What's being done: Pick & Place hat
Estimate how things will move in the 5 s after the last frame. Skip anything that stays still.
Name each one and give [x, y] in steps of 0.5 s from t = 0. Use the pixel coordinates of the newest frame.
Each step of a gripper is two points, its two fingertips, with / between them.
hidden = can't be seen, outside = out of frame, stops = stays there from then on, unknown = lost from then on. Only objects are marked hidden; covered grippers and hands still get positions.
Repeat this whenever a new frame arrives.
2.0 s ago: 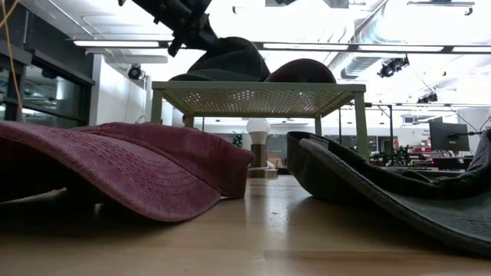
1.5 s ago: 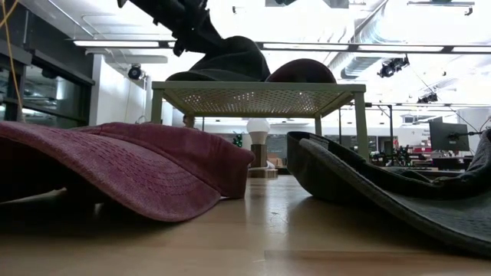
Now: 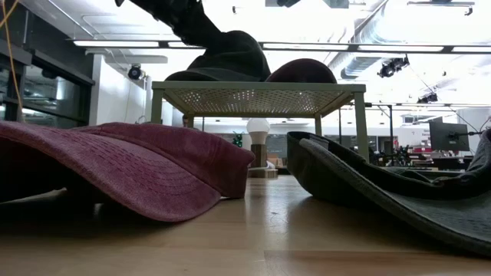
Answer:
dark green cap: [219, 60] [217, 64] [214, 67] [212, 71] [210, 74] stops
robot's left gripper: [224, 45]/[225, 38] [222, 45]/[223, 43] [222, 42]/[224, 43] [204, 47]/[207, 49] [149, 73]/[139, 67] [139, 93]/[130, 100] [129, 80]/[116, 97] [136, 79]/[123, 98] [141, 81]/[135, 103] [159, 92]/[154, 111] [165, 92]/[162, 107]
robot's right gripper: [282, 5]/[288, 6] [284, 10]/[290, 11] [284, 10]/[290, 11] [286, 12]/[292, 13] [289, 15]/[295, 15] stops

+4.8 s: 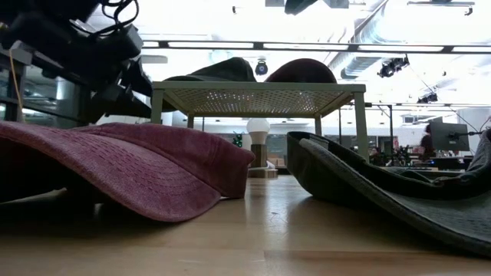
dark green cap: [210, 74] [209, 77] [210, 78] [225, 60] [229, 53] [232, 50] [245, 54] [247, 65] [247, 70] stops
maroon cap: [300, 74] [301, 74] [324, 70] [333, 69] stops
green perforated metal shelf: [259, 123] [260, 123] [275, 123] stops
robot's left gripper: [163, 96]/[159, 112] [165, 95]/[163, 105] [168, 89]/[168, 92] [180, 53]/[181, 53] [176, 46]/[177, 46] [182, 42]/[182, 42] [203, 48]/[204, 49] [207, 58]/[207, 59] [204, 51]/[210, 60] [202, 34]/[206, 47] [178, 8]/[182, 19]
robot's right gripper: [289, 15]/[295, 15] [289, 15]/[295, 16] [289, 20]/[294, 20] [289, 20]/[294, 20] [288, 18]/[296, 18] [288, 17]/[297, 17] [288, 17]/[297, 17] [290, 19]/[298, 19] [290, 20]/[298, 21] [290, 21]/[297, 22] [315, 27]/[321, 27]

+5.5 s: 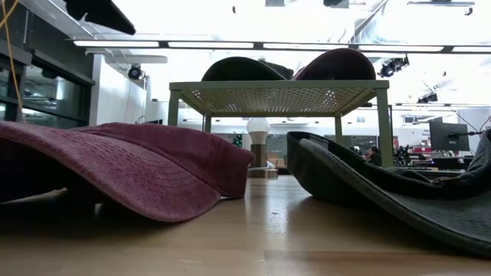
maroon cap: hidden hidden hidden hidden hidden hidden hidden hidden [147, 148] [150, 101] [195, 39]
robot's left gripper: [135, 28]/[137, 32] [116, 50]/[120, 53] [150, 41]/[152, 37] [161, 86]/[168, 79] [151, 125]/[160, 121] [144, 145]/[163, 140] [145, 151]/[164, 145] [149, 150]/[154, 149] [150, 133]/[150, 133] [164, 68]/[164, 68] outside
robot's right gripper: [328, 6]/[335, 4] [351, 32]/[359, 28] [356, 37]/[364, 38] [364, 25]/[371, 30] [377, 41]/[383, 45] [376, 45]/[385, 50] [374, 49]/[383, 54] [374, 49]/[383, 54] [374, 49]/[382, 53] [373, 48]/[380, 53] [357, 34]/[363, 41]

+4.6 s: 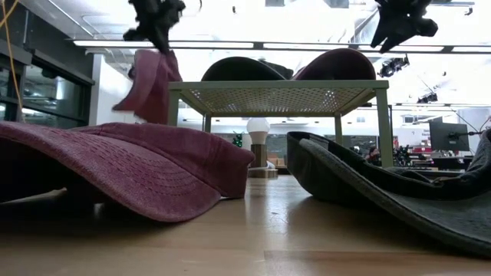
maroon cap: [334, 69] [334, 69] [334, 69] [334, 69] [334, 69] [334, 69] [334, 69] [334, 69] [337, 71] [342, 74] [342, 74]
maroon cap: [151, 89] [205, 27] [240, 1] [261, 0] [269, 0] [269, 0] [269, 0] [269, 0] [283, 6] hidden [320, 3]
robot's left gripper: [168, 55]/[168, 55] outside outside outside outside outside outside outside outside outside outside
robot's right gripper: [371, 47]/[378, 52] [350, 24]/[355, 33] outside outside outside outside outside outside outside outside outside

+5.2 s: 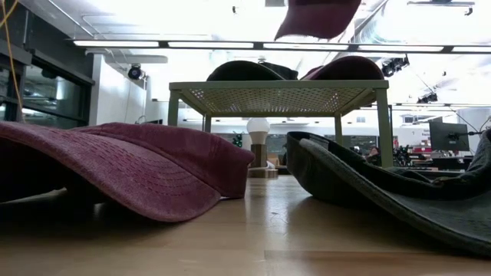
maroon cap: [320, 3] [333, 6] [337, 3] [331, 0] [333, 0] [343, 0] [373, 5] [363, 12] [351, 15] [340, 17] [334, 26]

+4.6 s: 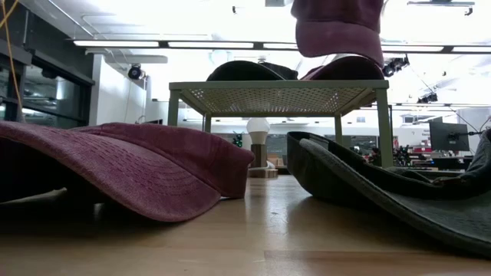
maroon cap: [342, 74] [343, 75] [344, 75] [346, 79] [348, 83] [348, 84] [349, 84] [349, 85] stops
maroon cap: [338, 17] [333, 28] [328, 39] [330, 50] [333, 61] [334, 64] stops
robot's left gripper: outside outside outside outside outside [178, 1]/outside [192, 8]/[196, 3] [196, 10]/[200, 4] [201, 11]/[205, 6] [214, 16]/[218, 12] [237, 50]/[238, 45]
robot's right gripper: outside outside [325, 1]/[322, 7] [312, 1]/[309, 9] outside/[308, 9] [309, 3]/[312, 12] [323, 8]/[325, 16] [357, 34]/[360, 36] [387, 63]/[387, 63] [359, 80]/[359, 80] [358, 77]/[358, 77]

